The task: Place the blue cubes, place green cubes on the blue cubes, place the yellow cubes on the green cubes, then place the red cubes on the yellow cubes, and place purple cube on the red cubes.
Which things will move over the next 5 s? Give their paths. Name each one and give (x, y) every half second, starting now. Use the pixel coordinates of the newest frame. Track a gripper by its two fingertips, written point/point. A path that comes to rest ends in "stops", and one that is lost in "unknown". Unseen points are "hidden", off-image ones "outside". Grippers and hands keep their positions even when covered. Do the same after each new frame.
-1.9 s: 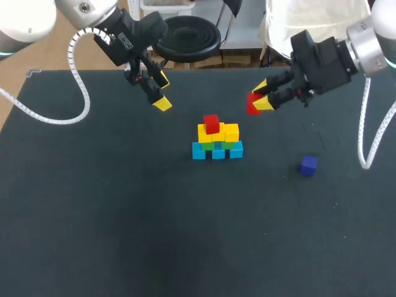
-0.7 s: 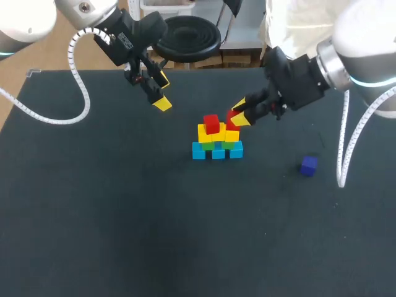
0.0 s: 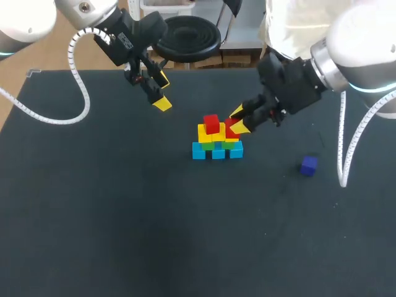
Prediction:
red cube: (233, 129) (232, 127) (228, 126) (230, 125) (231, 123) (232, 122) (230, 122) (226, 123) stops
robot's right gripper: (234, 129)/(234, 120) (233, 128)/(232, 120) (229, 127)/(229, 118) (227, 127)/(226, 118) (230, 124)/(230, 116) (236, 122)/(236, 113) (230, 123)/(230, 115) (227, 123)/(226, 115) stops

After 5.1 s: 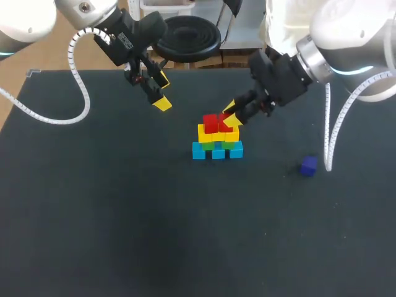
robot's right gripper: (227, 123)/(226, 116) (226, 124)/(226, 116) (226, 124)/(226, 116) (226, 124)/(226, 116) (227, 125)/(227, 112) (239, 121)/(240, 115) (238, 124)/(238, 124) (237, 124)/(237, 124) (240, 123)/(240, 123) (237, 124)/(237, 123) (236, 122)/(236, 122)

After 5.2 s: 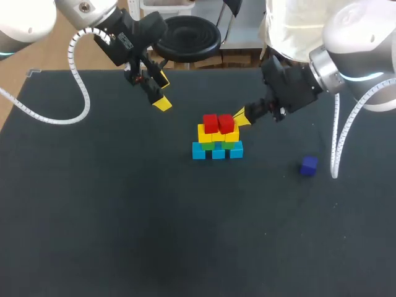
robot's right gripper: (236, 122)/(236, 122) (237, 124)/(237, 124) (235, 123)/(235, 123) (249, 122)/(249, 120) (280, 142)/(285, 126) (286, 151)/(294, 131) (298, 158)/(303, 134) (318, 176)/(319, 148) (317, 177)/(321, 153) (322, 179)/(322, 152) (315, 171)/(317, 145)

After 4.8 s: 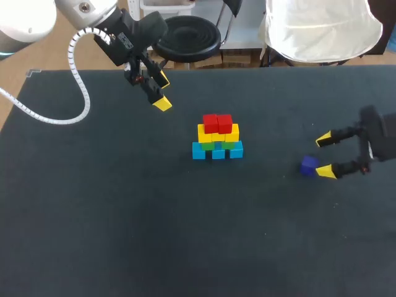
purple cube: (309, 166) (308, 164) (307, 161) (306, 160) (303, 159) (301, 159) (300, 158) (300, 158) (298, 154) (291, 135) (284, 116)
robot's right gripper: (318, 171)/(318, 145) (310, 171)/(312, 145) (305, 166)/(307, 142) (318, 161)/(317, 134) (309, 156)/(305, 132) (318, 154)/(310, 129) (307, 158)/(299, 134) (302, 163)/(293, 140) (299, 160)/(294, 146) (297, 145)/(294, 137) (283, 120)/(283, 113)

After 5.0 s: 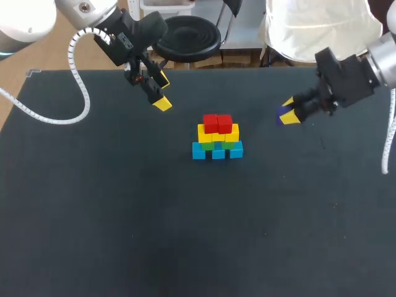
purple cube: (284, 116) (276, 111) (270, 109) (241, 103) (226, 107) (224, 111) (223, 113) (220, 113) stops
robot's right gripper: (283, 120)/(283, 113) (274, 115)/(275, 107) (274, 115)/(274, 107) (237, 106)/(238, 98) (225, 112)/(227, 103) (223, 116)/(224, 107) (221, 118)/(221, 108) (218, 119)/(218, 110) stops

